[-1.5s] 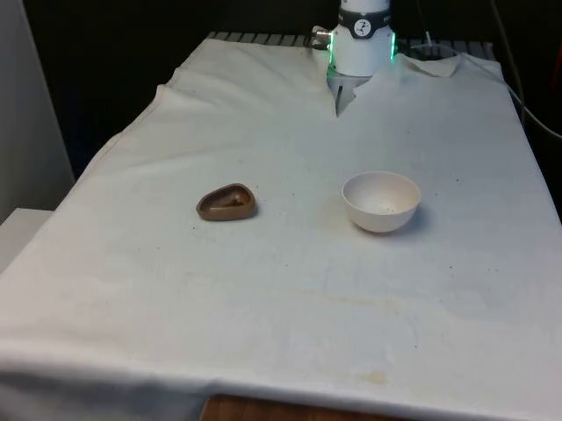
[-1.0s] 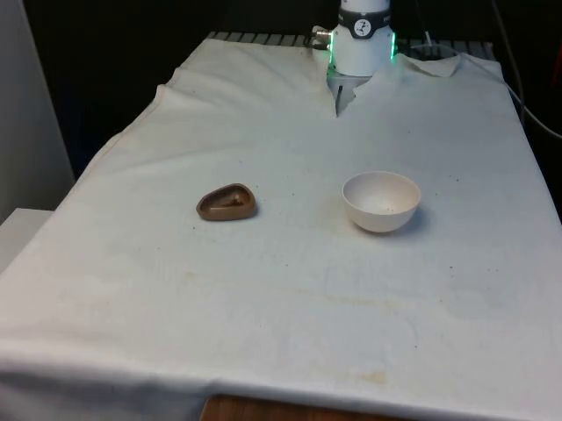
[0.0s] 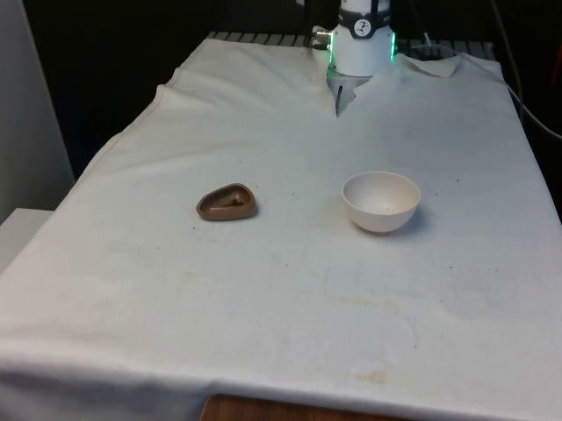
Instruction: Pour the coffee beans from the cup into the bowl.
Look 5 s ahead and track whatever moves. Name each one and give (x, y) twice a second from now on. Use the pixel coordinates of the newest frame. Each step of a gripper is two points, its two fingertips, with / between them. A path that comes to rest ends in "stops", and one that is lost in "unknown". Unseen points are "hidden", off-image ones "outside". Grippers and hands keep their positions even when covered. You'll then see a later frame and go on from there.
black robot gripper: (307, 24)/(374, 25) (296, 45)/(361, 47) (285, 66)/(348, 68) (273, 88)/(335, 89) (259, 111)/(319, 111) (249, 133)/(307, 132) (244, 155)/(299, 152) (242, 176)/(295, 171) (236, 188)/(287, 182) (227, 193)/(278, 186) (225, 197)/(272, 190)

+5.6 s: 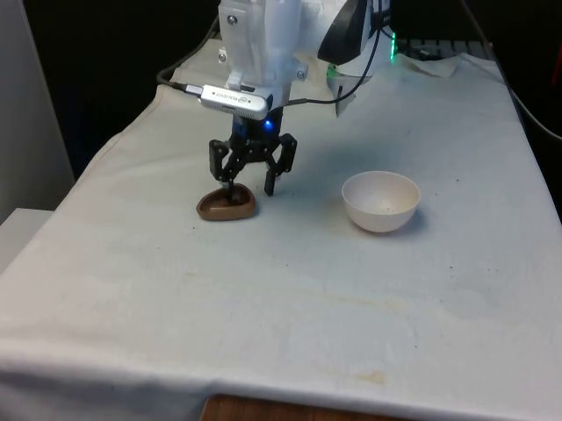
brown wooden cup: (227, 203) (227, 202) (227, 202) (227, 201) (227, 187) (237, 171) (253, 158) (278, 151) (305, 146) (337, 149) (367, 150)
black robot gripper: (232, 200)/(269, 195) (244, 199)/(253, 198) (244, 199)/(253, 198) (245, 199)/(255, 198) (245, 185)/(256, 185) (256, 169)/(266, 169) (272, 155)/(282, 155) (296, 148)/(307, 148) (322, 143)/(334, 143) (354, 145)/(366, 145) (384, 146)/(396, 146)

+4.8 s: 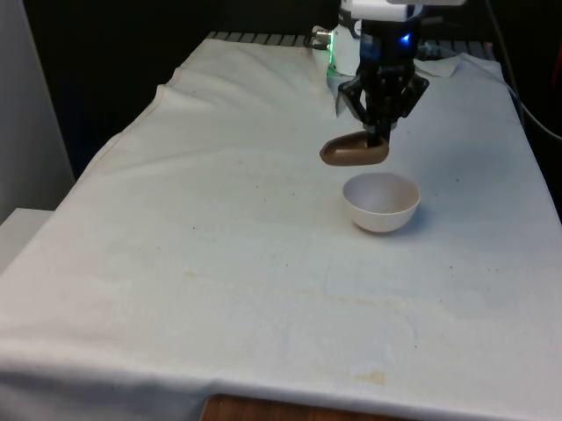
brown wooden cup: (356, 150) (385, 150) (408, 148) (428, 147) (437, 146) (433, 149) (427, 151) (419, 152) (411, 152) (406, 153) (401, 156)
black robot gripper: (373, 146)/(385, 146) (400, 146)/(412, 146) (423, 145)/(435, 145) (443, 144)/(455, 144) (452, 143)/(464, 143) (448, 145)/(460, 144) (443, 146)/(455, 144) (435, 145)/(447, 142) (429, 142)/(441, 138) (423, 143)/(436, 139) (418, 145)/(430, 142)

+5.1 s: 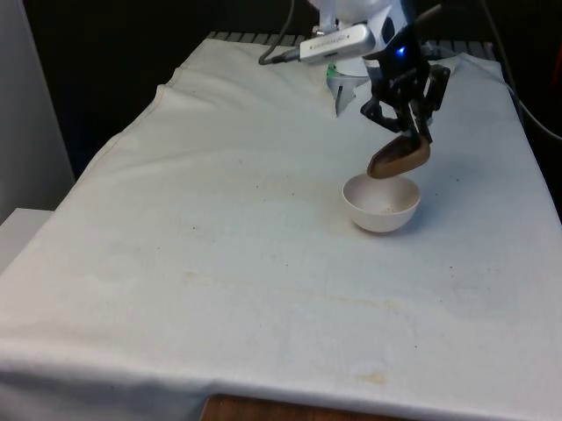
brown wooden cup: (400, 156) (407, 153) (415, 149) (423, 143) (428, 139) (419, 137) (406, 137) (395, 136) (401, 132) (407, 129) (410, 125)
black robot gripper: (417, 146)/(429, 142) (425, 140)/(437, 136) (432, 135)/(444, 129) (438, 128)/(450, 121) (443, 121)/(455, 115) (432, 119)/(444, 112) (419, 117)/(430, 110) (406, 116)/(417, 108) (410, 111)/(421, 101) (414, 107)/(424, 96) (416, 102)/(425, 91)

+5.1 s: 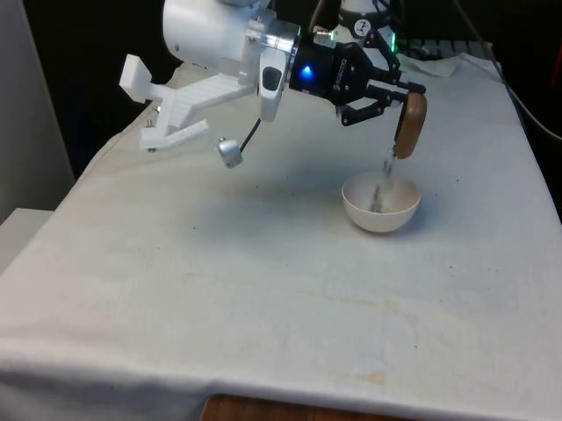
brown wooden cup: (410, 125) (411, 121) (408, 117) (403, 113) (398, 110) (395, 106) (395, 106) (401, 114) (406, 122) (405, 127) (401, 132)
dark coffee beans: (381, 193) (377, 210) stops
black robot gripper: (416, 101)/(425, 89) (415, 96)/(424, 85) (410, 92)/(418, 80) (403, 88)/(410, 75) (397, 84)/(404, 71) (393, 81)/(400, 68) (393, 81)/(400, 68) (400, 89)/(407, 75) (406, 97)/(414, 85) (407, 103)/(414, 91) (404, 107)/(413, 96)

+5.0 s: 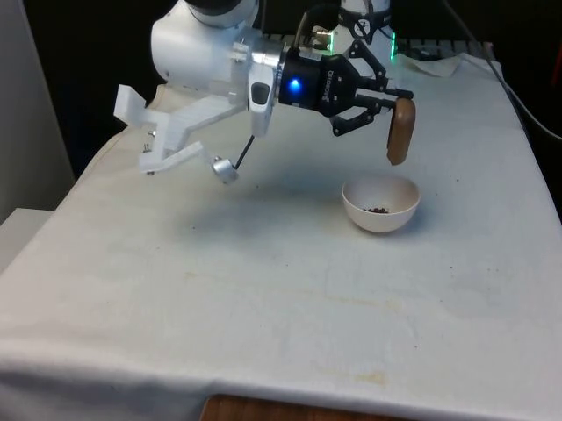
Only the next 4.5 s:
brown wooden cup: (401, 132) (396, 134) (388, 133) (381, 132) (373, 132) (364, 135) (351, 141) (340, 146) (329, 151) (318, 155)
black robot gripper: (404, 107)/(413, 96) (400, 111)/(409, 100) (393, 111)/(403, 101) (386, 110)/(396, 101) (379, 111)/(390, 102) (371, 114)/(382, 105) (360, 121)/(371, 113) (349, 127)/(361, 121) (339, 133)/(351, 128) (329, 139)/(341, 134)

